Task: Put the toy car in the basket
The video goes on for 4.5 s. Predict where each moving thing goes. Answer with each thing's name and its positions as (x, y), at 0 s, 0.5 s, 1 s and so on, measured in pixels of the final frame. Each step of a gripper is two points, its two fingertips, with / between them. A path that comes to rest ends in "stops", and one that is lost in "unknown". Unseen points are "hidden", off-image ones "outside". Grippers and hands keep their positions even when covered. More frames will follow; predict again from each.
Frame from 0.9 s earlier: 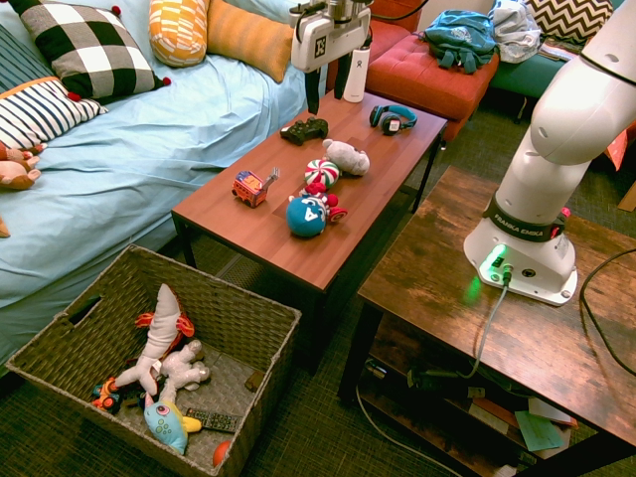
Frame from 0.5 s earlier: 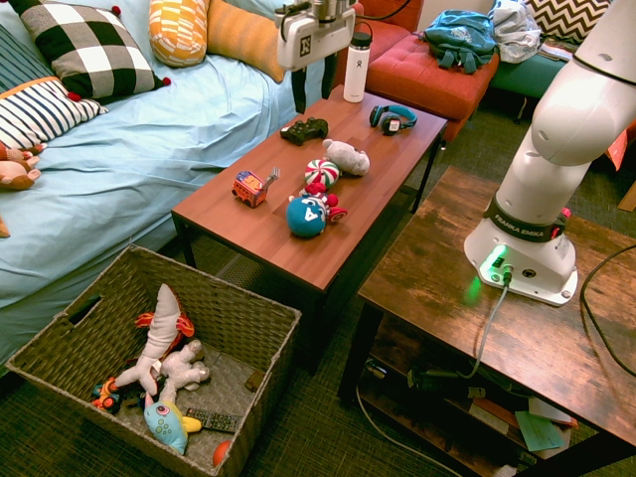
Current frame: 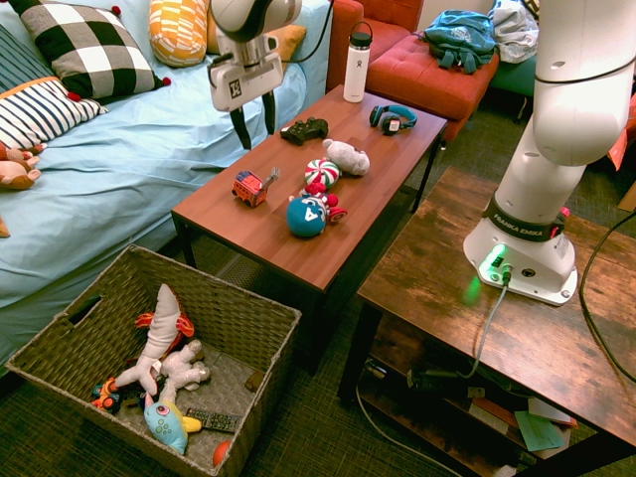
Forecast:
red toy fire truck: (252, 188) (252, 188) (252, 188) (252, 188) (252, 188) (233, 179) (211, 169) (199, 214) (202, 295) (224, 364)
robot gripper: (247, 149)/(270, 134) (233, 180)/(254, 166) (233, 190)/(253, 175) (241, 190)/(260, 175) (245, 189)/(261, 178) (228, 182)/(243, 170) (208, 173)/(222, 160) (198, 220)/(209, 202) (193, 252)/(201, 229) (190, 217)/(204, 193)

